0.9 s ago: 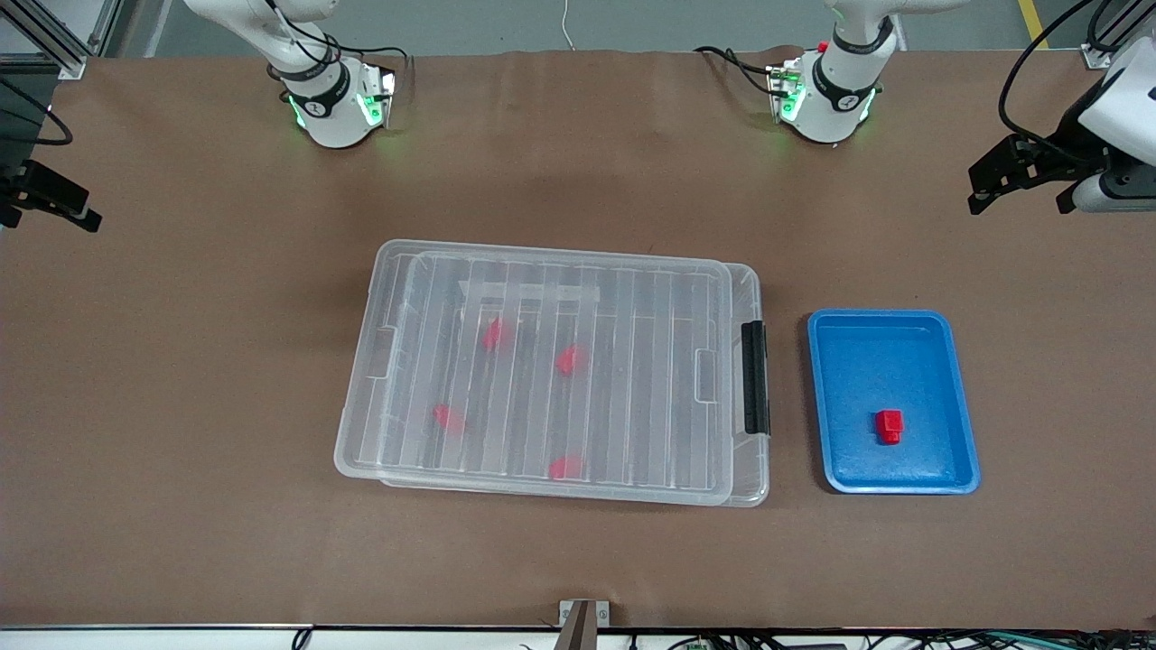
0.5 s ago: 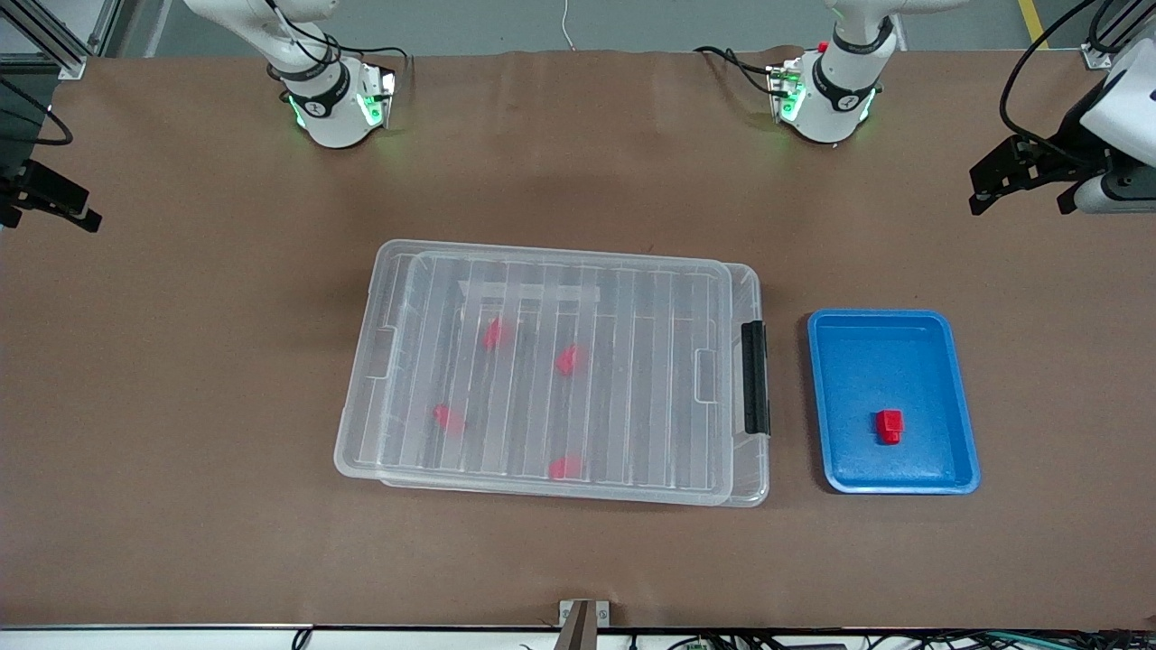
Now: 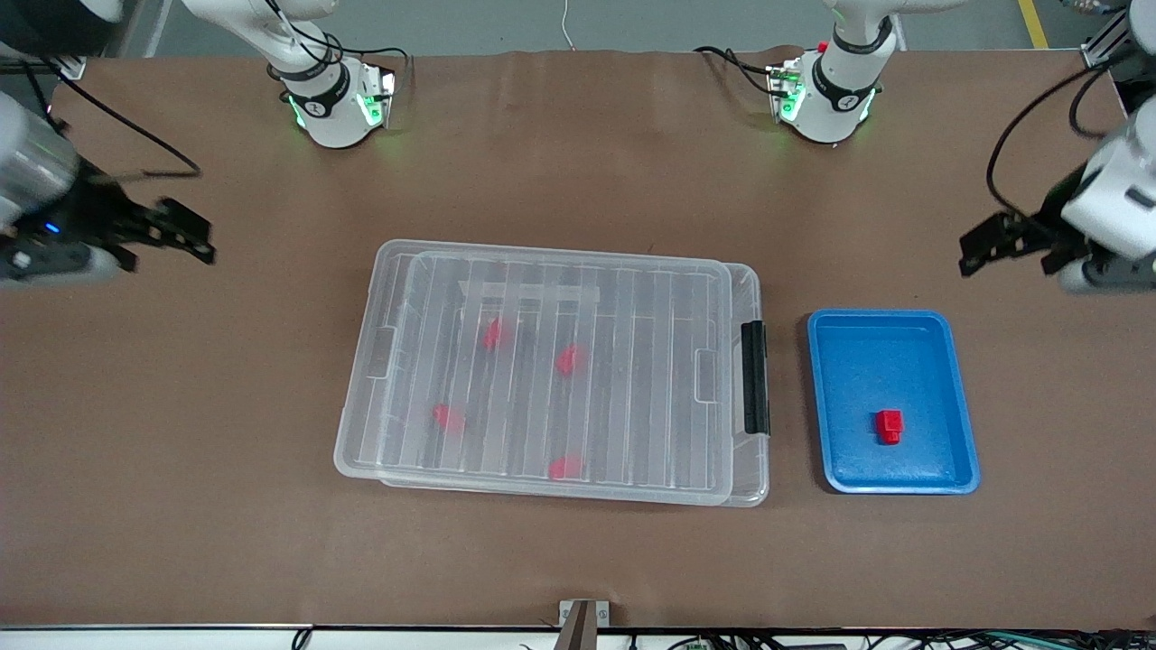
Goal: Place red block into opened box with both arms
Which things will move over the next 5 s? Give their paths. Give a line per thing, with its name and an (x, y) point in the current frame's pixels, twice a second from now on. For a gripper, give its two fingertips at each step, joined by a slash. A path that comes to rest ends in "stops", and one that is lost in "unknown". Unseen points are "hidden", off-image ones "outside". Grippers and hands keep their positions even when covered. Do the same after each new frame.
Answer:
red block: (889, 426) (889, 426) (889, 426) (889, 426) (890, 426) (876, 420) (752, 372) (682, 378) (673, 384) (665, 390) (665, 390)
clear ribbed plastic lid: (544, 370) (544, 370) (539, 370) (517, 369) (468, 367) (424, 365) stops
robot's left gripper: (965, 268)/(1040, 267) (922, 380)/(980, 375) (891, 418)/(939, 411) (871, 424)/(914, 418) (878, 427)/(895, 425) (869, 412)/(890, 413) (734, 356)/(756, 358) (664, 371)/(683, 374) (649, 376)/(667, 378) (653, 382)/(670, 385) (644, 383)/(675, 385)
robot's right gripper: (135, 263)/(207, 257) (284, 355)/(343, 344) (317, 366)/(370, 355) (284, 370)/(338, 362) (228, 359)/(284, 355) (188, 360)/(247, 357) (91, 335)/(165, 335) outside/(57, 240) outside/(69, 237) stops

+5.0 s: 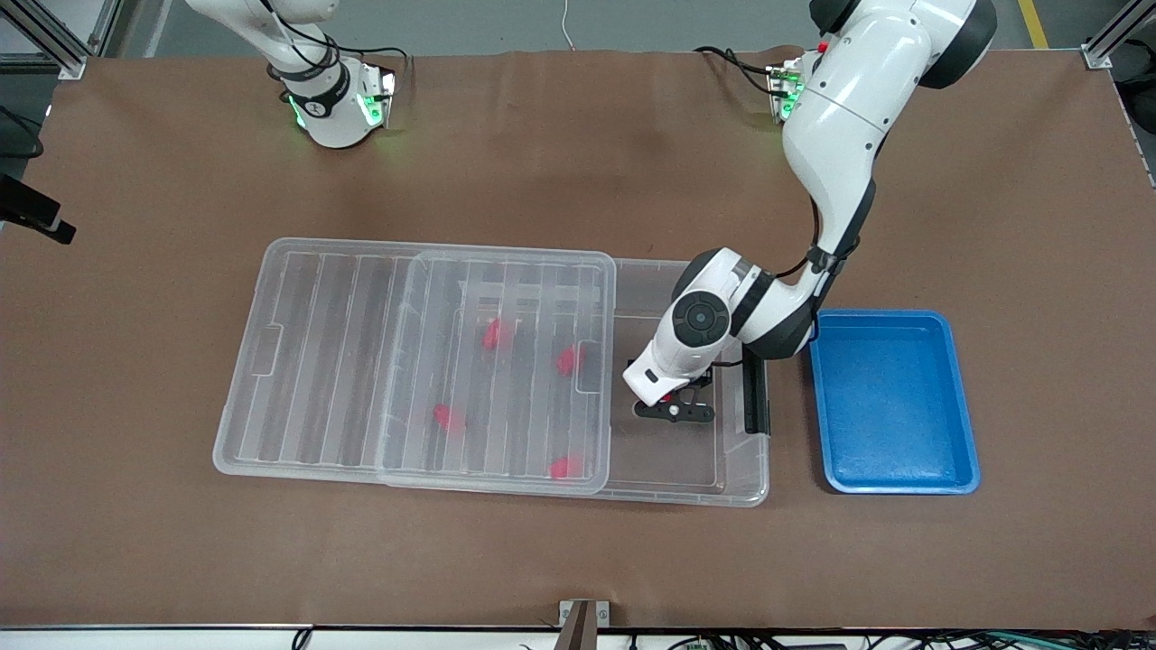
clear ribbed plastic lid: (424, 365) (424, 365) (424, 365) (424, 365) (427, 365) (449, 367) (503, 369) (543, 370) stops
robot's left gripper: (645, 383)/(674, 385) (646, 392)/(699, 396) (746, 394)/(811, 390) (907, 350)/(985, 344) (970, 266)/(1052, 262) (995, 213)/(1076, 212) (979, 203)/(1058, 206) (971, 204)/(1050, 207) stops
robot's right gripper: outside/(70, 237) outside/(70, 237) (32, 245)/(86, 247) (157, 338)/(159, 338) (215, 356)/(215, 356) (261, 359)/(261, 359) (318, 363)/(319, 363) (360, 362)/(360, 362) (301, 378)/(327, 371) (98, 299)/(166, 303) (19, 200)/(94, 208)

